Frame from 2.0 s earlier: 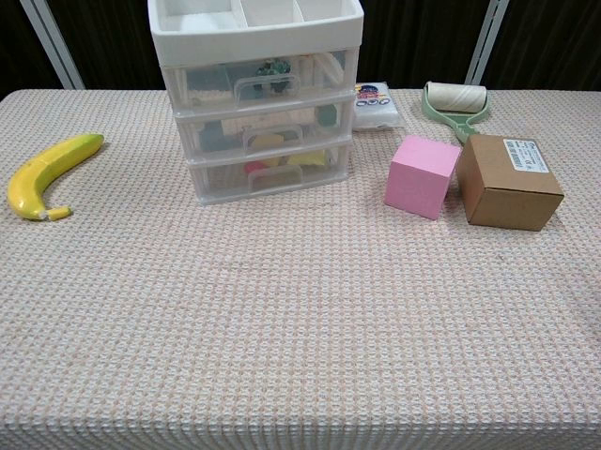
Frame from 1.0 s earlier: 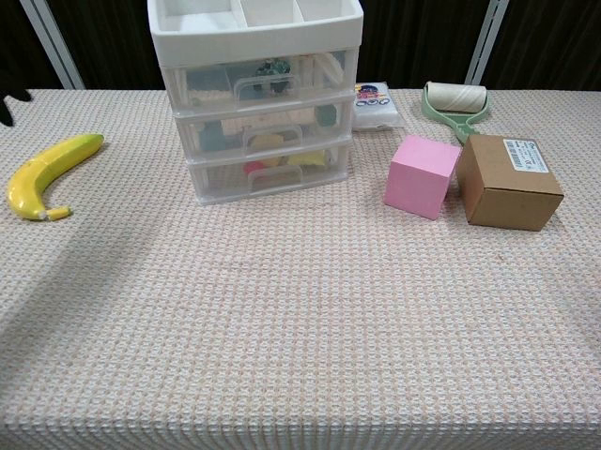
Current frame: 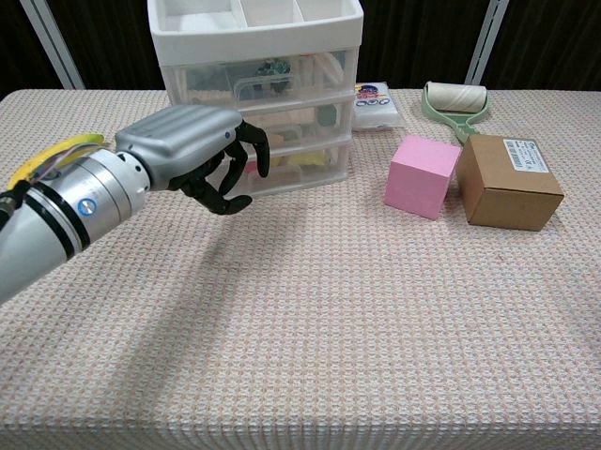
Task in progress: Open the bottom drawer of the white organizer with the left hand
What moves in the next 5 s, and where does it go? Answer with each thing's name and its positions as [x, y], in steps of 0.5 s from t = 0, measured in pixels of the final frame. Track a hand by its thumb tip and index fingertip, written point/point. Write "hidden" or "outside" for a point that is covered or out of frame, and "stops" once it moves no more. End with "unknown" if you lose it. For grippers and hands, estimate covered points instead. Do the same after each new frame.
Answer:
white plastic drawer organizer: [260, 98] [258, 97] [241, 91] [239, 90] [239, 90] [239, 90] [239, 90] [239, 90] [238, 88] [234, 92] [233, 93]
clear plastic drawer: [266, 157] [264, 157] [254, 152] [251, 151] [251, 151] [251, 151] [251, 151] [251, 151] [251, 150] [247, 159] [246, 165]
small yellow packet: [306, 157] [305, 157] [296, 155] [294, 155] [294, 155] [294, 155] [294, 155] [294, 155] [294, 154] [291, 166] [291, 172]
left robot hand: [250, 200]/[264, 175] [241, 215]/[253, 193] [201, 202]/[195, 195] [227, 196]/[229, 179] [277, 200]/[274, 178] [287, 184]/[271, 173] [285, 175]/[270, 172] [273, 166]/[272, 169] [264, 163]/[273, 167] [254, 177]/[266, 178] [253, 193]/[260, 187]

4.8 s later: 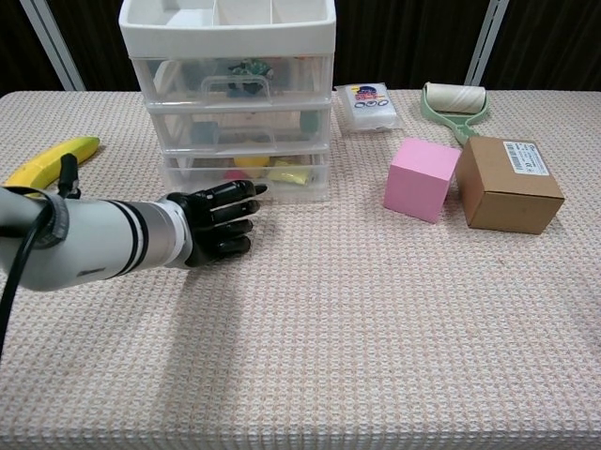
clear plastic drawer: [246, 166] [247, 163] [247, 163] [247, 163] [247, 163] [247, 173] [246, 188] [244, 213] stops
small yellow packet: [290, 173] [291, 169] [291, 169] [291, 169] [291, 169] [292, 179] [293, 194] [295, 220] stops
left robot hand: [253, 188]/[265, 188] [254, 202]/[253, 186] [248, 175]/[262, 161] [245, 173]/[261, 156] [241, 182]/[257, 161] [240, 195]/[256, 180] [239, 212]/[256, 204] [232, 246]/[253, 238] [226, 254]/[260, 223] [250, 220]/[280, 181] [270, 216]/[296, 179]

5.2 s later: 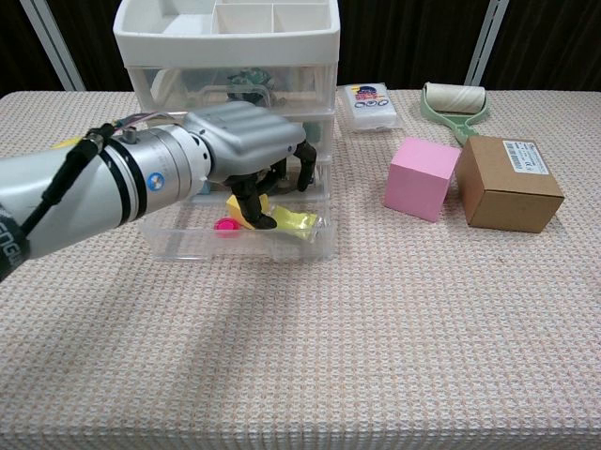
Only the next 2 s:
small yellow packet: [293, 221] [294, 223] [295, 218] [255, 211] [153, 212]
left robot hand: [275, 225]/[300, 189] [271, 233]/[300, 202] [277, 228]/[296, 204] [240, 222]/[254, 196] [137, 222]/[151, 196]

